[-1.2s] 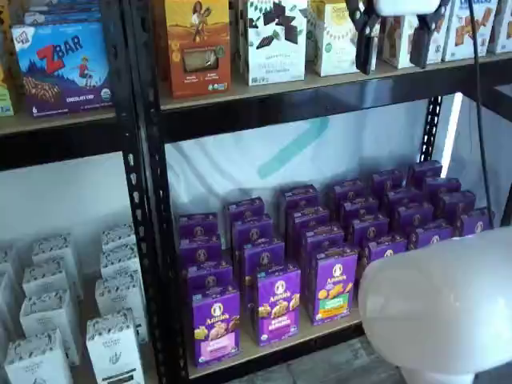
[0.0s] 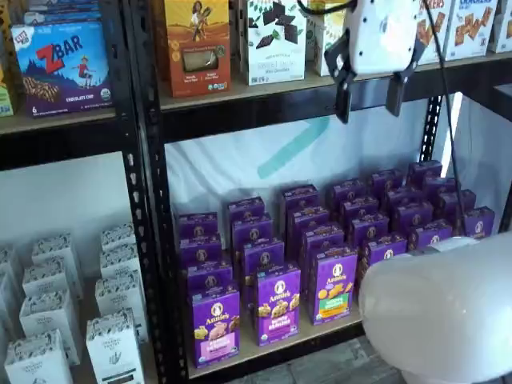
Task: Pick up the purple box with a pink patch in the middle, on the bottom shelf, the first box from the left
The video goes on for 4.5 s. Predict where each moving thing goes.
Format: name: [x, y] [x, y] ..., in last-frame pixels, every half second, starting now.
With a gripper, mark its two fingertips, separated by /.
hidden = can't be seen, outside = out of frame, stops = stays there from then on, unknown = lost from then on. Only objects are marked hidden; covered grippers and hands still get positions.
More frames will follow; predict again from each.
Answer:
white gripper with black fingers: [344, 123]/[393, 115] [325, 158]/[371, 150] [311, 182]/[355, 175] [297, 212]/[339, 204] [288, 244]/[328, 236] [284, 268]/[322, 259] [279, 283]/[316, 274] [270, 289]/[307, 280] [259, 290]/[295, 281] [249, 291]/[283, 282]

